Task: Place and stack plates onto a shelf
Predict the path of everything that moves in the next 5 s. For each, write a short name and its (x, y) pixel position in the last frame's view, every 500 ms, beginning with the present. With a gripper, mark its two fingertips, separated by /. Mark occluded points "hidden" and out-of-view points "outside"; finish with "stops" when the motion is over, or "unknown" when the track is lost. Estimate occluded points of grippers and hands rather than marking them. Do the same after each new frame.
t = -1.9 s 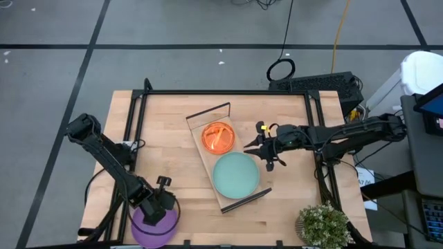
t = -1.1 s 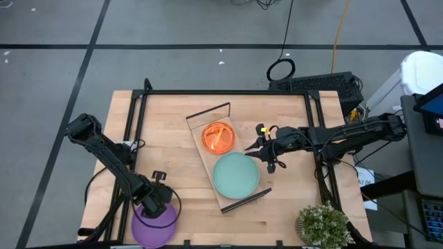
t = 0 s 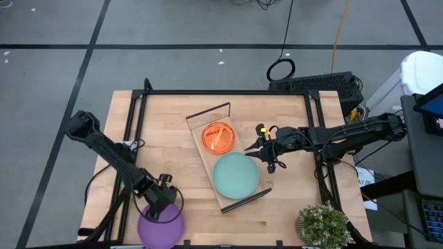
purple plate: (161, 226) (184, 195) (204, 163) (215, 155) (229, 159) (237, 167) (235, 172) (234, 174) stops
robot's left gripper: (168, 202)/(168, 202) (179, 173)/(179, 174) (192, 145)/(192, 146) (197, 135)/(197, 135) (214, 140)/(214, 141) (224, 147)/(224, 148) (224, 151)/(224, 152) (224, 151)/(225, 152) (224, 147)/(227, 153) (215, 158)/(216, 165) (201, 162)/(201, 164)
robot's right gripper: (245, 154)/(244, 151) (245, 153)/(244, 150) (245, 153)/(245, 150) (248, 150)/(248, 150) (258, 146)/(258, 146) (260, 146)/(260, 146) (260, 147)/(260, 147) (260, 147)/(260, 147) (261, 147)/(261, 147) (261, 148)/(261, 148) (259, 156)/(259, 156)

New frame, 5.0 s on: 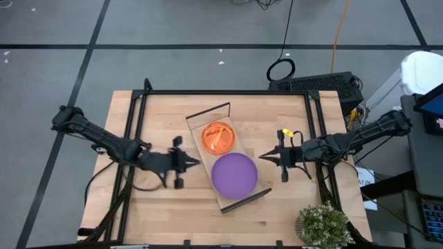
robot's left gripper: (201, 162)/(201, 164) (181, 156)/(181, 157) (178, 158)/(178, 158) (176, 160)/(176, 160) (175, 160)/(175, 160) (175, 160)/(175, 160) (176, 154)/(176, 154) (175, 152)/(175, 152) (171, 154)/(171, 154) (172, 147)/(172, 147) (174, 147)/(174, 147)
robot's right gripper: (259, 156)/(259, 156) (264, 154)/(264, 154) (267, 154)/(267, 154) (267, 153)/(267, 153) (267, 154)/(267, 154) (271, 152)/(271, 152) (274, 149)/(274, 149) (277, 147)/(277, 147) stops

